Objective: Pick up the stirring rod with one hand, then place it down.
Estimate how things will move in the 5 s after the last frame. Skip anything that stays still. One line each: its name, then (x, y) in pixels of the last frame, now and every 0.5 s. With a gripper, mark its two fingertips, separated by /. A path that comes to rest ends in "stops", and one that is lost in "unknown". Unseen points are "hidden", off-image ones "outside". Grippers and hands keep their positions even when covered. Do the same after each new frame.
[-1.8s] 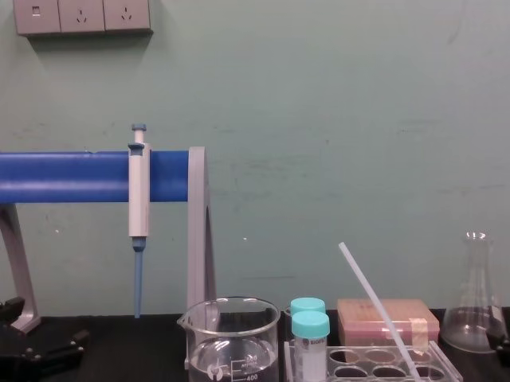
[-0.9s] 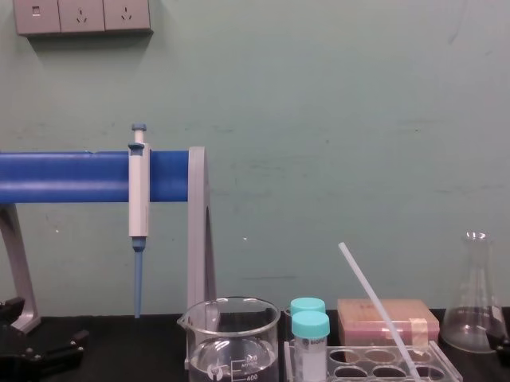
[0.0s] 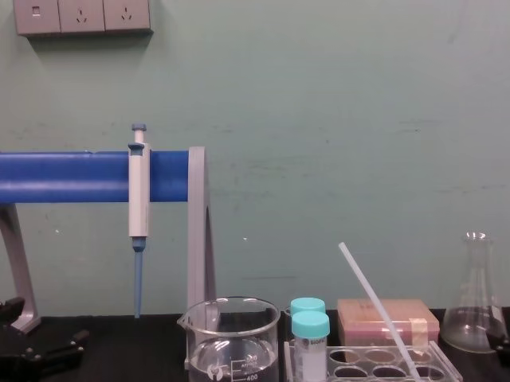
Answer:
right black gripper: (490, 336)/(508, 299) (490, 336)/(508, 299) (484, 329)/(508, 293) (453, 298)/(501, 262) (414, 283)/(461, 248) (378, 278)/(420, 247) (355, 283)/(394, 254) (341, 289)/(377, 261) (339, 290)/(373, 263) (343, 287)/(371, 264) (348, 282)/(371, 266)

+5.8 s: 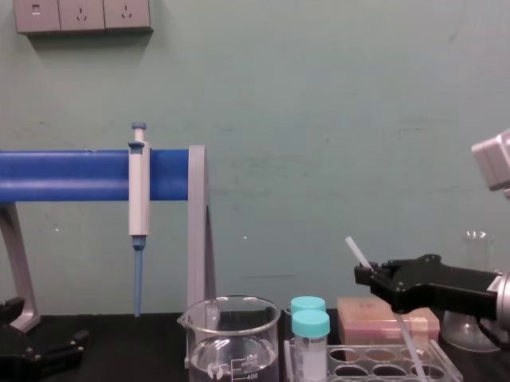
white translucent stirring rod: (397, 320) (397, 286) (410, 235) (440, 225) (463, 242) (466, 246) stops
right black gripper: (358, 275)/(371, 269) (360, 235)/(373, 230) (375, 182)/(388, 177) (408, 172)/(423, 165) (430, 187)/(446, 180) stops

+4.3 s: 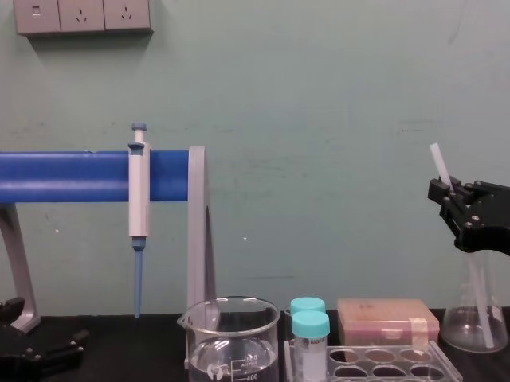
white translucent stirring rod: (466, 245) (466, 245) (466, 245) (466, 245) (458, 247) (433, 243) (413, 243) (401, 255) (399, 274) (399, 294) (399, 313)
right black gripper: (433, 189)/(449, 182) (433, 189)/(449, 182) (433, 189)/(449, 182) (432, 189)/(449, 182) (425, 192)/(441, 185) (399, 190)/(415, 183) (380, 191)/(396, 184) (370, 204)/(385, 197) (368, 223)/(383, 217) (367, 244)/(382, 238) (367, 263)/(381, 257)

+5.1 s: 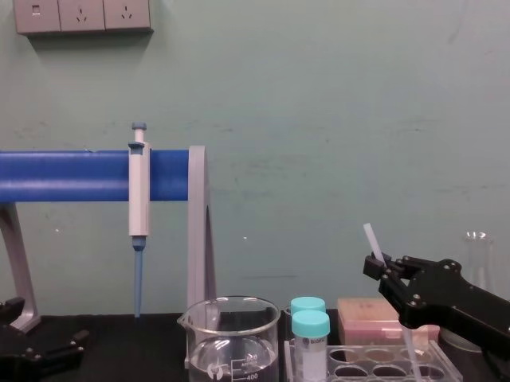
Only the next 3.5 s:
white translucent stirring rod: (400, 316) (401, 316) (395, 319) (391, 321) (387, 323) stops
right black gripper: (368, 266)/(382, 259) (369, 266)/(382, 259) (364, 267)/(380, 255) (361, 261)/(389, 243) (359, 256)/(397, 231) (381, 239)/(431, 216) (429, 238)/(487, 227) (445, 269)/(505, 261)

